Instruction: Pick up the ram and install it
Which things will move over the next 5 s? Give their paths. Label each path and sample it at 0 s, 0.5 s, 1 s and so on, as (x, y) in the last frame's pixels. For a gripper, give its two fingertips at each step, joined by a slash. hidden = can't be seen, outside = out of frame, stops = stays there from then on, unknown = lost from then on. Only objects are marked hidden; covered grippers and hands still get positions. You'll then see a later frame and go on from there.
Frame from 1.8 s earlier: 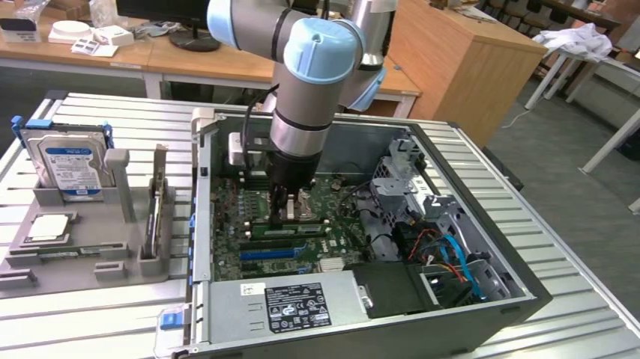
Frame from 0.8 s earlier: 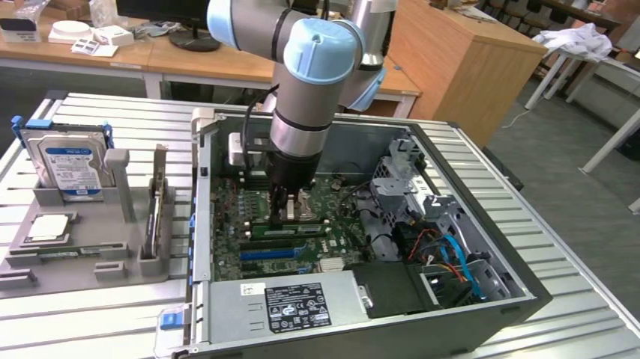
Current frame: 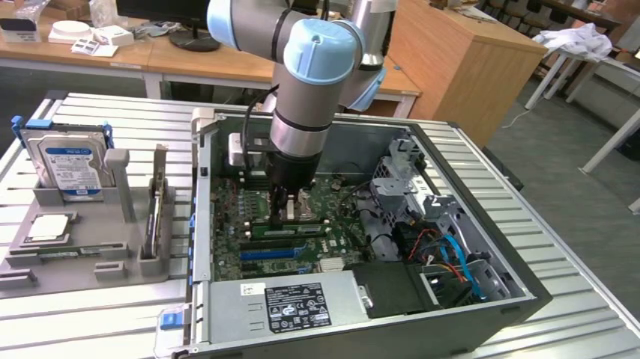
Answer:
gripper: (274, 228)/(274, 228) (274, 228)/(274, 228) (274, 228)/(274, 228) (274, 228)/(274, 228) (274, 228)/(274, 228) (275, 225)/(275, 225) (276, 219)/(276, 220) (277, 213)/(277, 214) (278, 208)/(279, 208) (280, 202)/(280, 202) (281, 195)/(281, 196)

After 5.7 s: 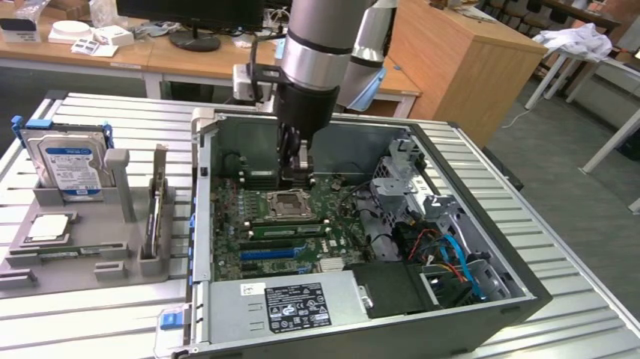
gripper: (283, 187)/(283, 187) (284, 181)/(284, 182) (285, 177)/(285, 177) (286, 173)/(286, 173) (286, 170)/(286, 171) (286, 170)/(286, 170) (286, 170)/(286, 170) (288, 170)/(288, 170) (292, 170)/(292, 170) (297, 170)/(297, 170) (303, 170)/(303, 170)

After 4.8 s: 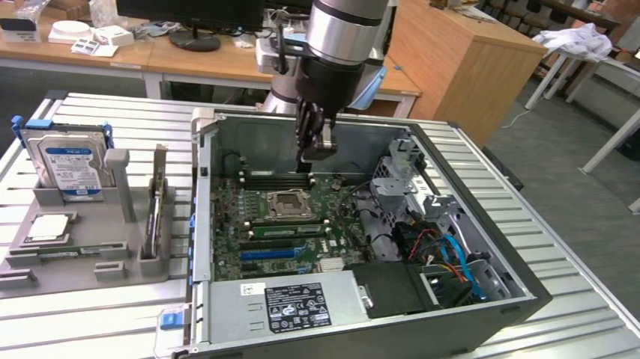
gripper: (301, 170)/(301, 170) (306, 170)/(306, 170) (310, 170)/(310, 170) stops

